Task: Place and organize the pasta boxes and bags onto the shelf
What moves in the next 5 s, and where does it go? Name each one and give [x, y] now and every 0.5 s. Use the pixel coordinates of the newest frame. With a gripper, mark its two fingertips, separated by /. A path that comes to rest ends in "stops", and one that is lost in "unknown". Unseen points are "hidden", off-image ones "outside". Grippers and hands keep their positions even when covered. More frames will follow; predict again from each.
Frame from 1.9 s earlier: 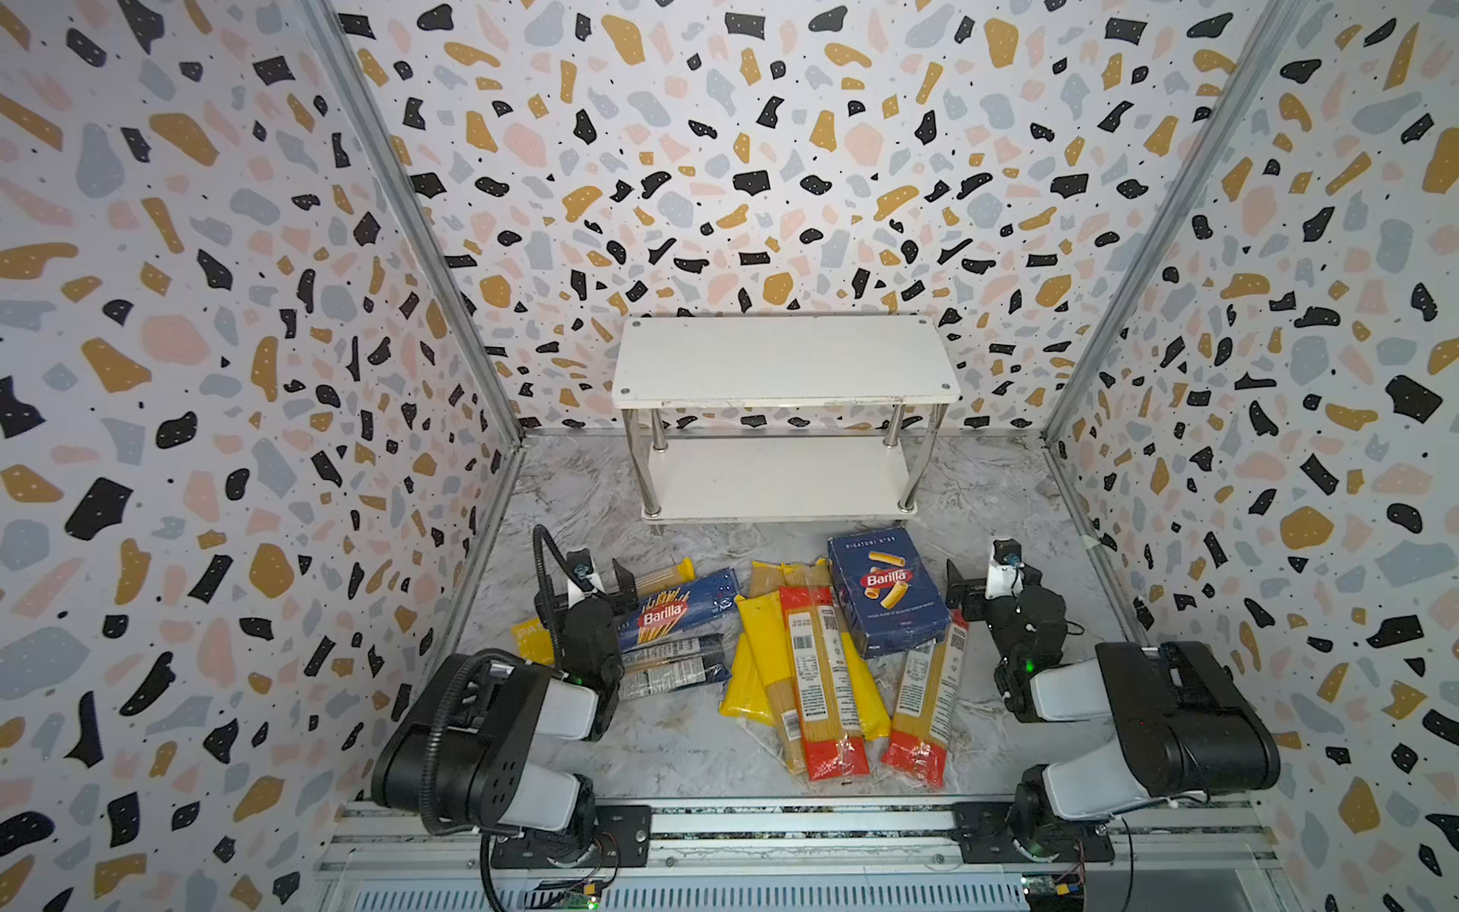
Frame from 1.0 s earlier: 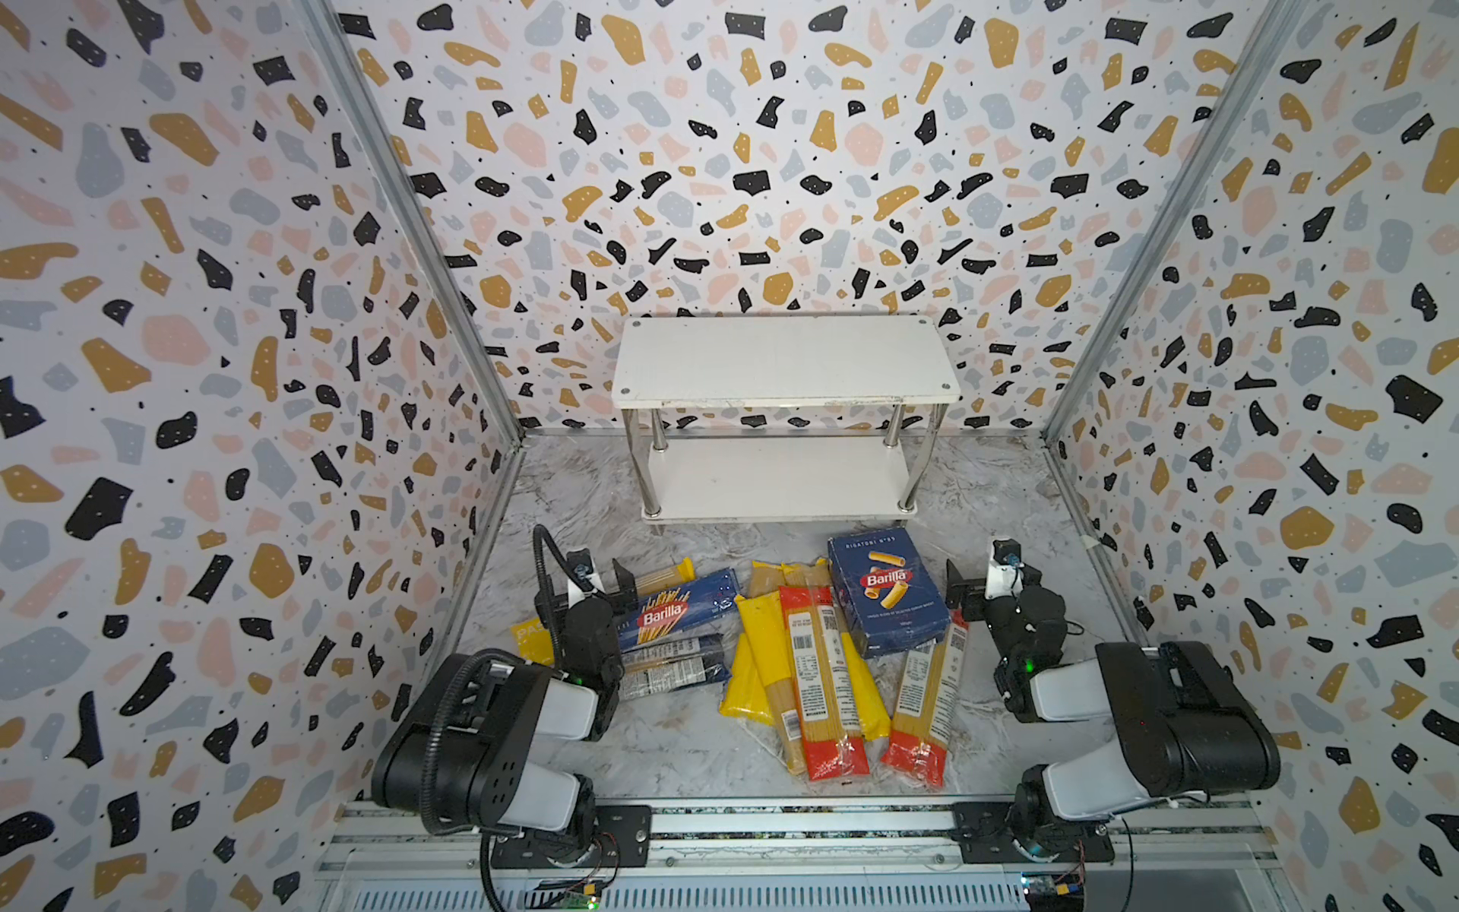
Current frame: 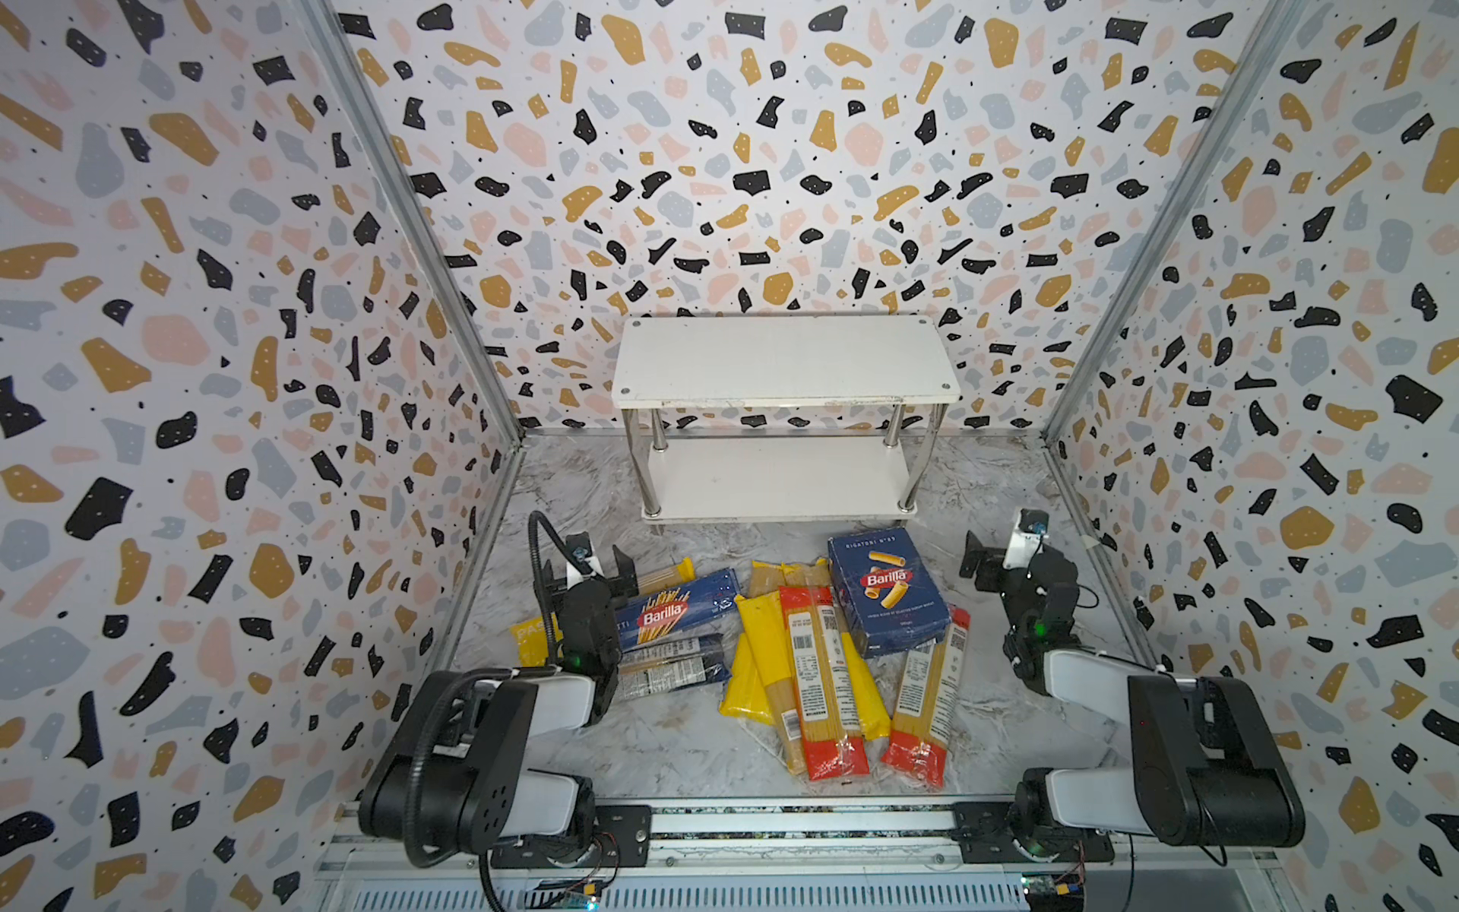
blue Barilla rigatoni box: [884, 588] [884, 588] [884, 588] [884, 588] [884, 588] [883, 588] [878, 590] [872, 593] [864, 598] stops
robot's left gripper: [552, 563]/[613, 550] [583, 513]/[647, 499] [631, 539]/[697, 531] [692, 563]/[752, 556] [770, 571]/[823, 571] [819, 603]/[861, 602] [848, 618]/[875, 618] [846, 627]/[865, 628] [828, 628]/[847, 628] [797, 601]/[826, 599] [759, 597]/[804, 595]
robot's right gripper: [972, 534]/[1030, 541] [983, 528]/[1039, 551] [928, 541]/[982, 552] [912, 566]/[959, 580] [895, 566]/[936, 582] [886, 569]/[924, 585] [879, 572]/[914, 589] [868, 577]/[900, 590] [865, 586]/[878, 593] stops

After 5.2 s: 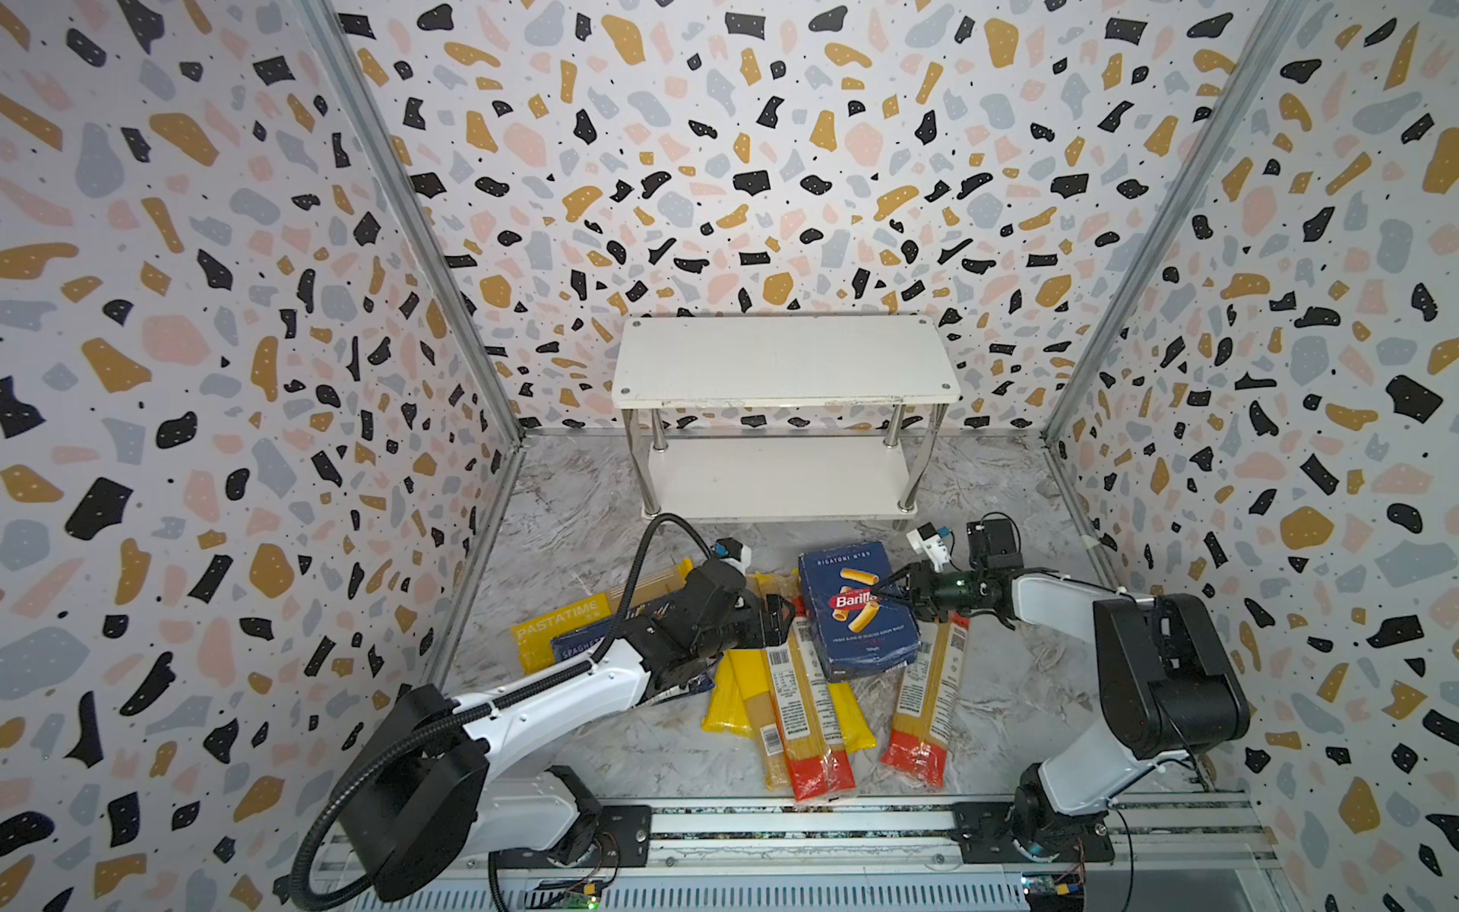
blue Barilla rigatoni box: [857, 609] [855, 597] [863, 579] [874, 540] [882, 468] [893, 387] [901, 334] stops
robot's left gripper: [750, 613]/[794, 611] [719, 599]/[772, 596] [684, 583]/[743, 581] [678, 583]/[739, 582] [693, 581]/[753, 584] [729, 563]/[787, 571] [752, 553]/[810, 562] stops
robot's right gripper: [870, 591]/[878, 601] [871, 577]/[877, 586] [881, 558]/[886, 567] [893, 520]/[898, 529] [904, 450]/[907, 459] [921, 343]/[924, 354] [926, 304]/[929, 316] [942, 305]/[943, 320] [938, 304]/[942, 329] [940, 313]/[952, 345] [947, 320]/[971, 345]

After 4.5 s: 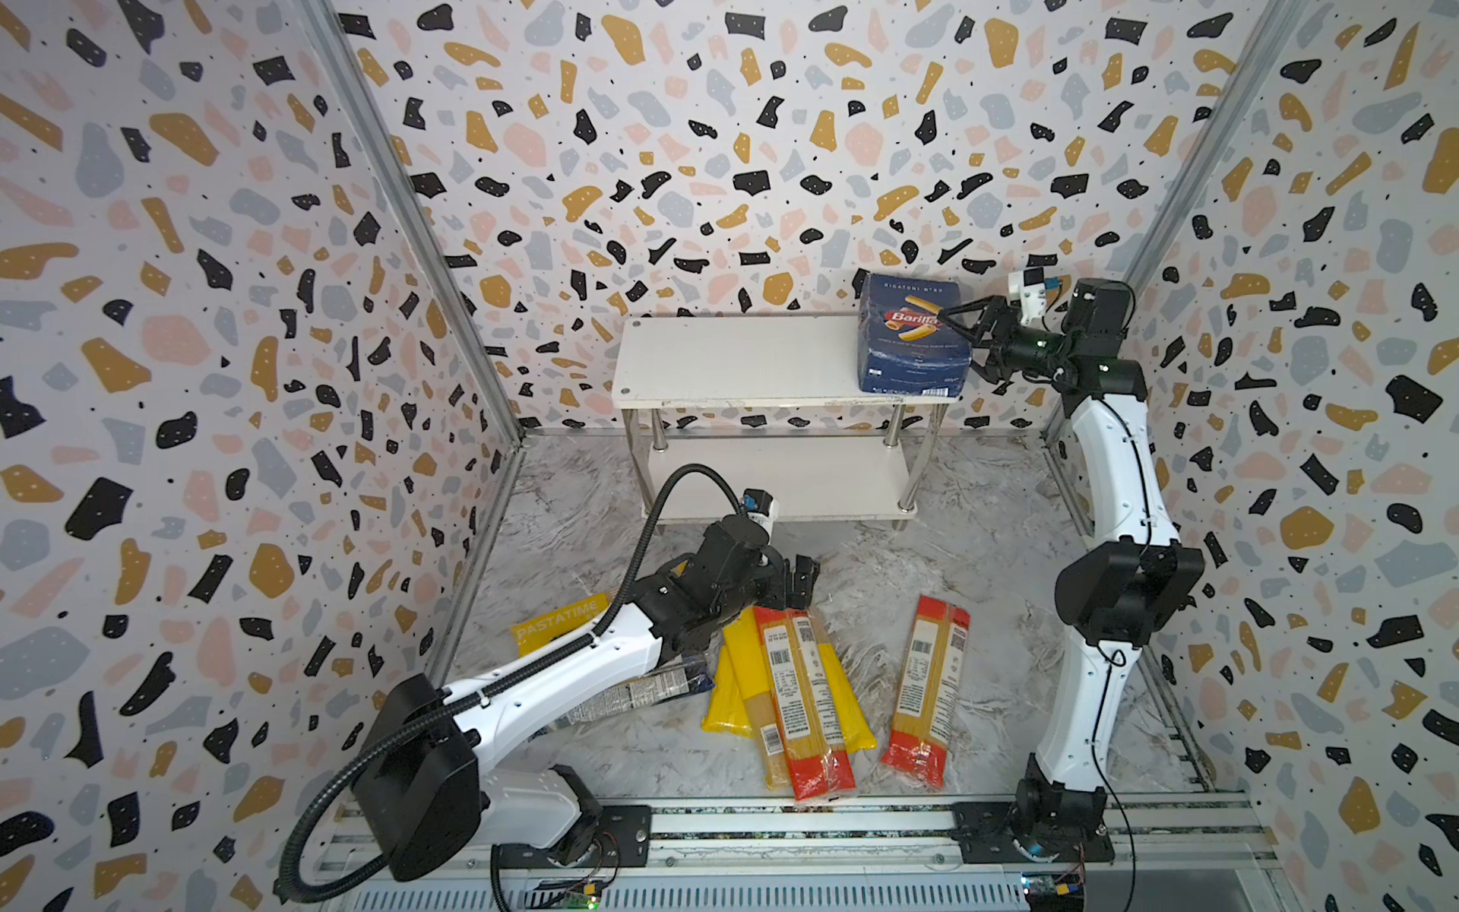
yellow spaghetti bag: [764, 695] [764, 695] [764, 695] [764, 695] [764, 695] [764, 695] [764, 695] [765, 695] [770, 692] [779, 684] [789, 675]
yellow spaghetti bag: [818, 661] [818, 661] [818, 661] [818, 661] [818, 661] [818, 661] [818, 661] [819, 661] [823, 661] [836, 662] [853, 663]
robot's left gripper: [761, 558]/[818, 568] [761, 558]/[818, 568] [756, 554]/[814, 563] [710, 563]/[770, 567] [652, 599]/[714, 598] [635, 641]/[694, 628] [608, 643]/[666, 620] [563, 637]/[614, 596] [537, 641]/[584, 593] [536, 652]/[579, 603] [529, 650]/[568, 601]
robot's right gripper: [940, 313]/[952, 345] [947, 320]/[971, 345] [932, 316]/[955, 334] [931, 319]/[964, 336] [975, 401]/[1031, 412] [844, 580]/[895, 564] [812, 636]/[860, 613] [751, 679]/[792, 644] [727, 669]/[764, 630] [769, 625]/[810, 596] [717, 585]/[762, 555]

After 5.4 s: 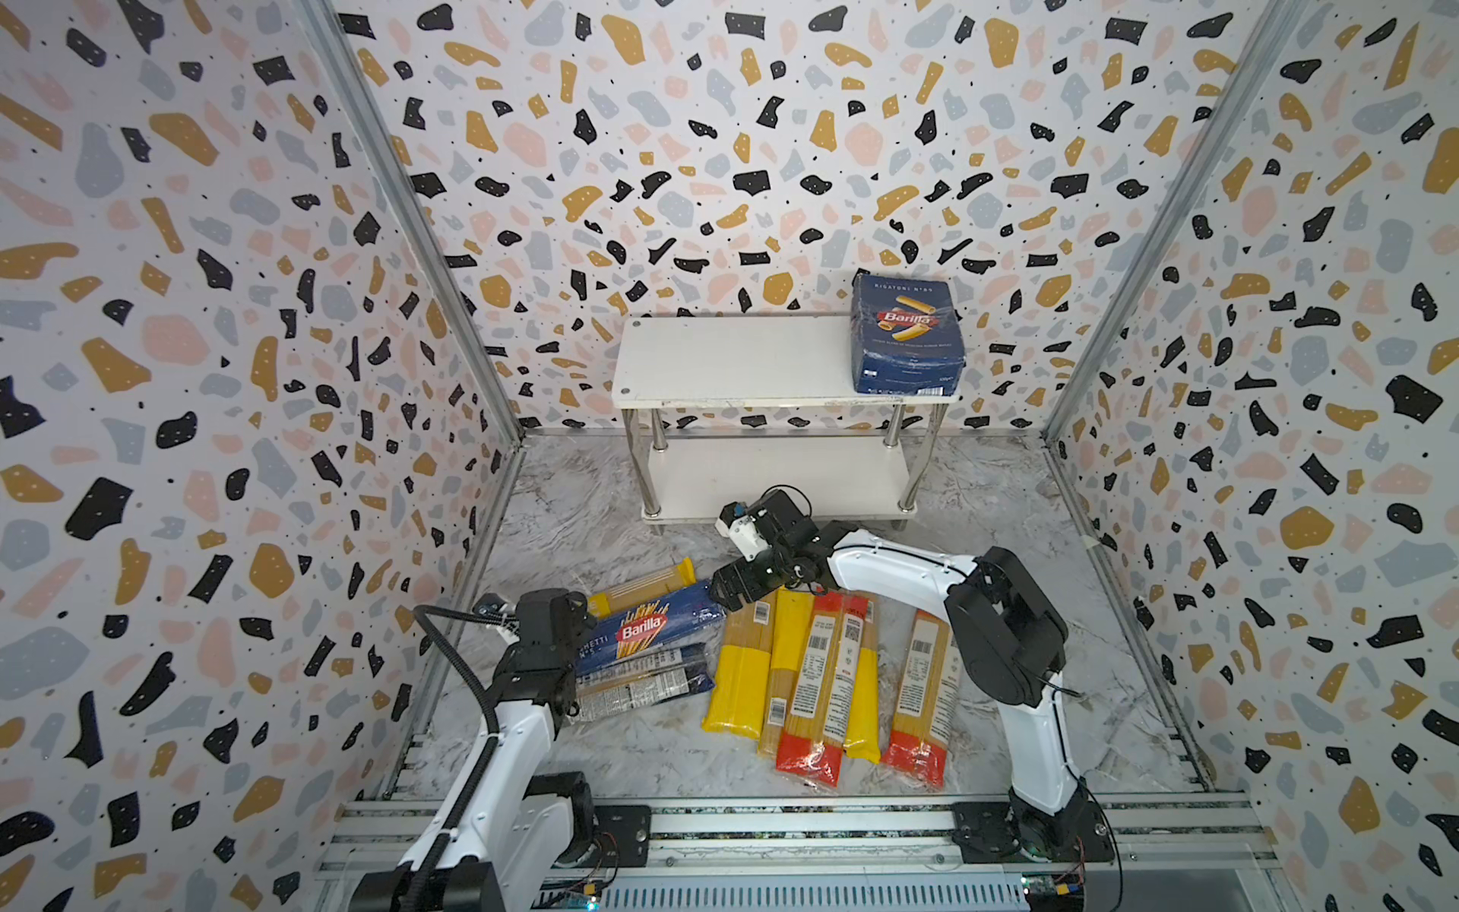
blue Barilla spaghetti box: [636, 629] [636, 629] [638, 629] [641, 629] [641, 629] [642, 627] [640, 628] [637, 632] [640, 635] [653, 629] [674, 616]
robot's left gripper: [533, 653]/[568, 610] [552, 650]/[580, 615] [562, 650]/[587, 616] [571, 659]/[597, 622] [583, 667]/[608, 631] [585, 657]/[608, 624] [584, 653]/[604, 624] [584, 646]/[603, 622] [594, 646]/[618, 617] [583, 628]/[613, 596] [571, 636]/[604, 602]
robot's right gripper: [707, 596]/[745, 575] [687, 591]/[720, 571] [686, 598]/[718, 580] [689, 592]/[720, 576] [683, 592]/[714, 576] [690, 612]/[714, 594] [694, 618]/[713, 606] [683, 632]/[695, 624] [697, 647]/[701, 644] [708, 644]/[712, 644] [729, 645]/[734, 647]

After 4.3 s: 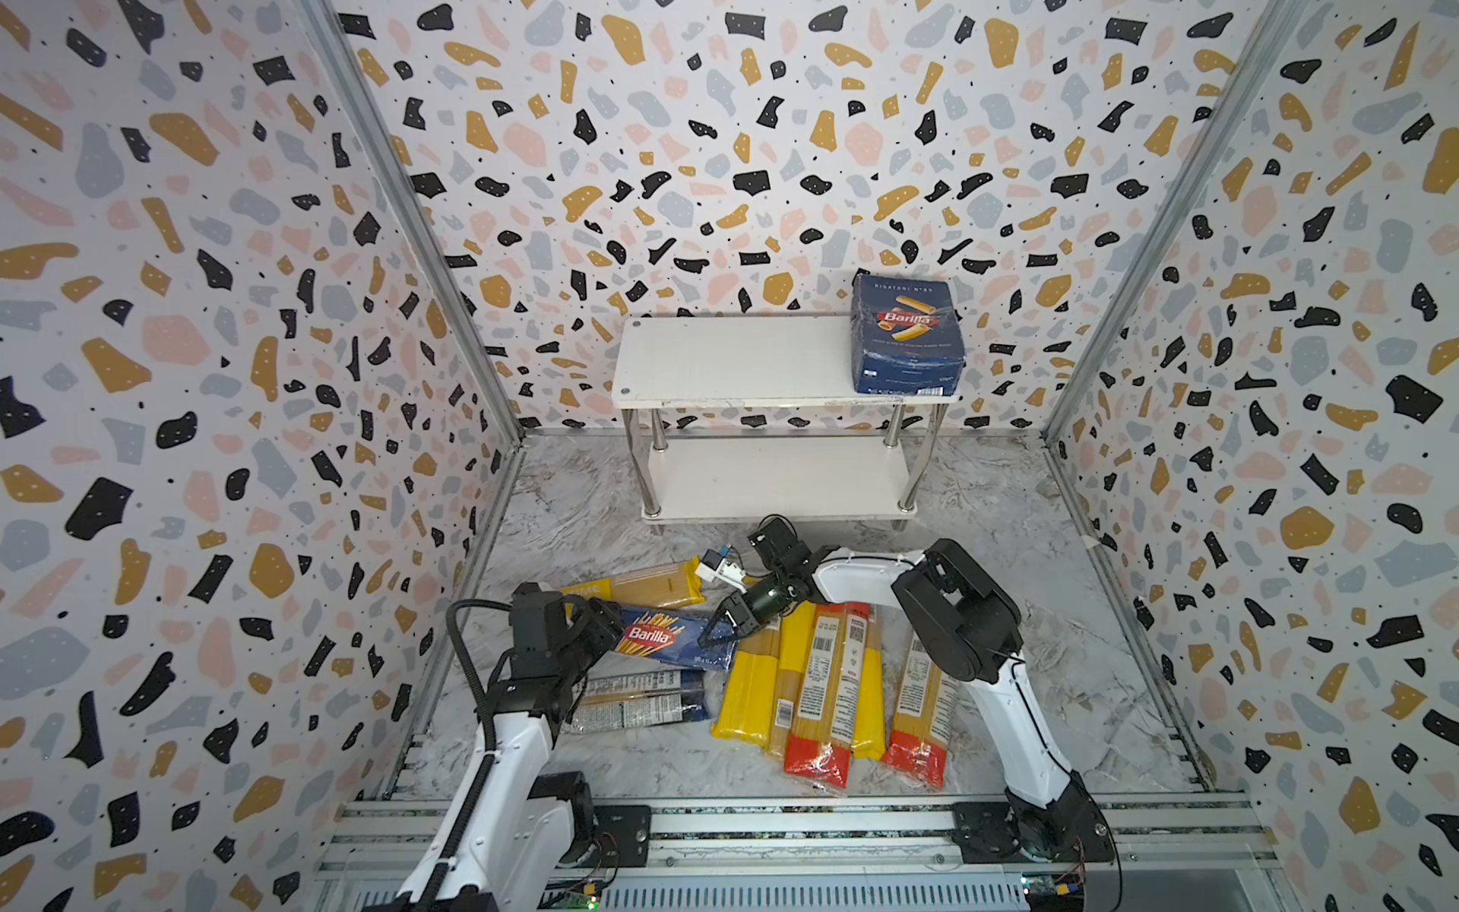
blue Barilla spaghetti box: [645, 634] [666, 621] [686, 608] [707, 595] [734, 561] [761, 490] [777, 391] [774, 330] [755, 334] [768, 329] [790, 318]
robot's left gripper: [591, 638]/[618, 608] [575, 634]/[607, 600] [569, 643]/[603, 608] [561, 648]/[605, 606] [573, 626]/[618, 589] [582, 619]/[626, 584] [586, 599]/[629, 565] [615, 589]/[659, 560] [627, 582]/[672, 556] stops
robot's right gripper: [701, 643]/[705, 642] [724, 647]/[728, 649] [735, 639]/[739, 642] [759, 618]/[763, 618] [779, 591]/[785, 591] [806, 531]/[811, 532] [815, 434]/[821, 436] [795, 372]/[805, 375] [773, 373]/[787, 372] [804, 372]/[820, 369] [775, 382]/[791, 375]

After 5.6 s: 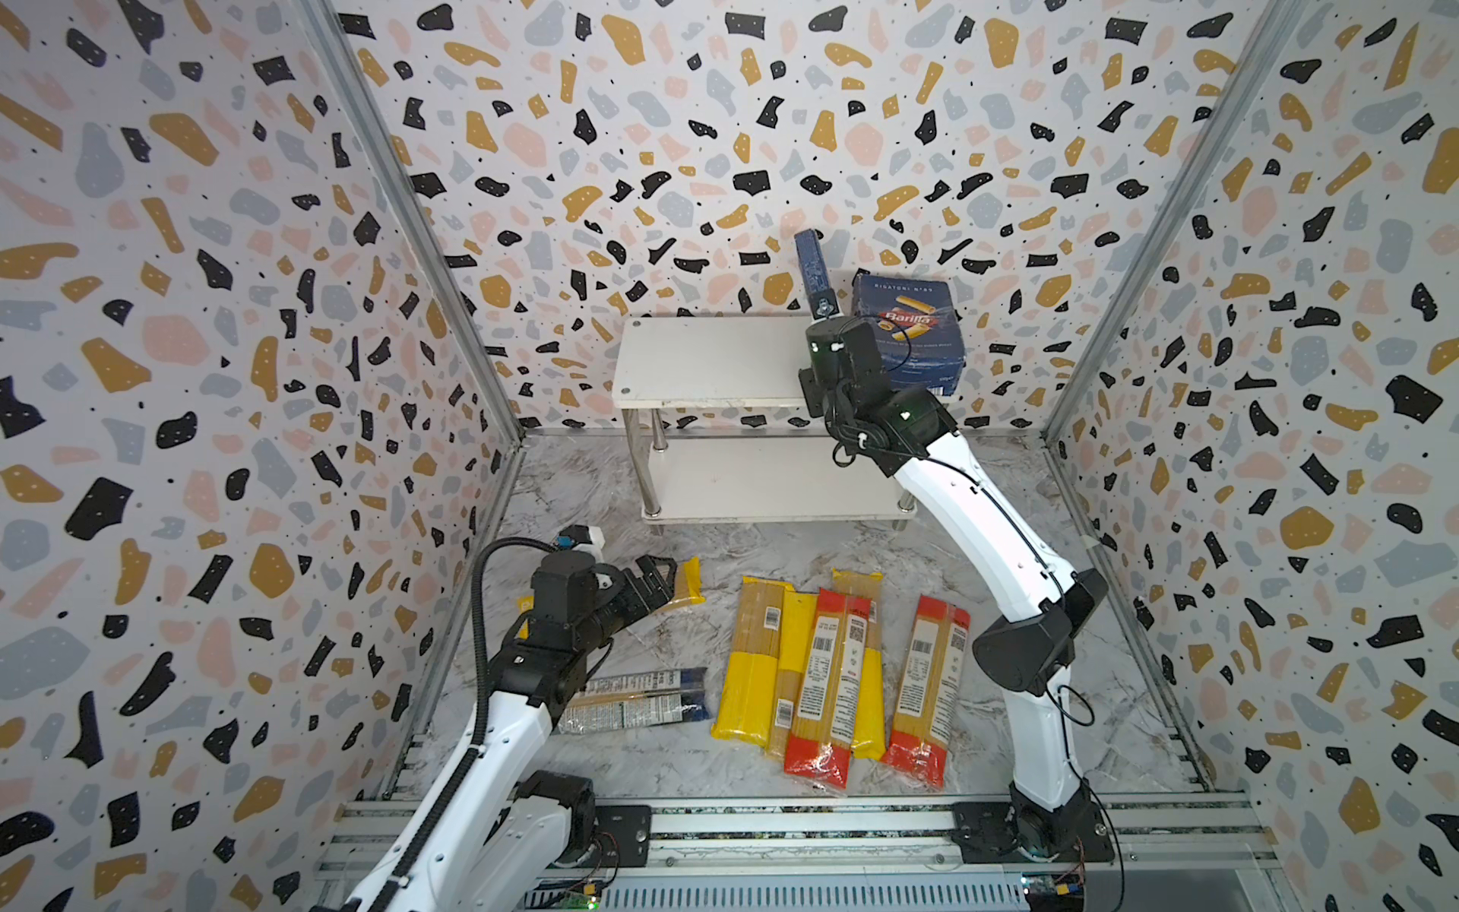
blue Barilla spaghetti box: [821, 306] [823, 328] [823, 328] [823, 328] [820, 328] [812, 328] stops
robot's right gripper: [830, 361]/[847, 356] [827, 356]/[861, 349] [813, 356]/[859, 347] [817, 339]/[866, 330] [811, 357]/[847, 351] [804, 361]/[830, 355] [777, 373]/[807, 365] [760, 380]/[798, 368] [795, 379]/[838, 365] [808, 392]/[847, 377] [781, 407]/[810, 392]

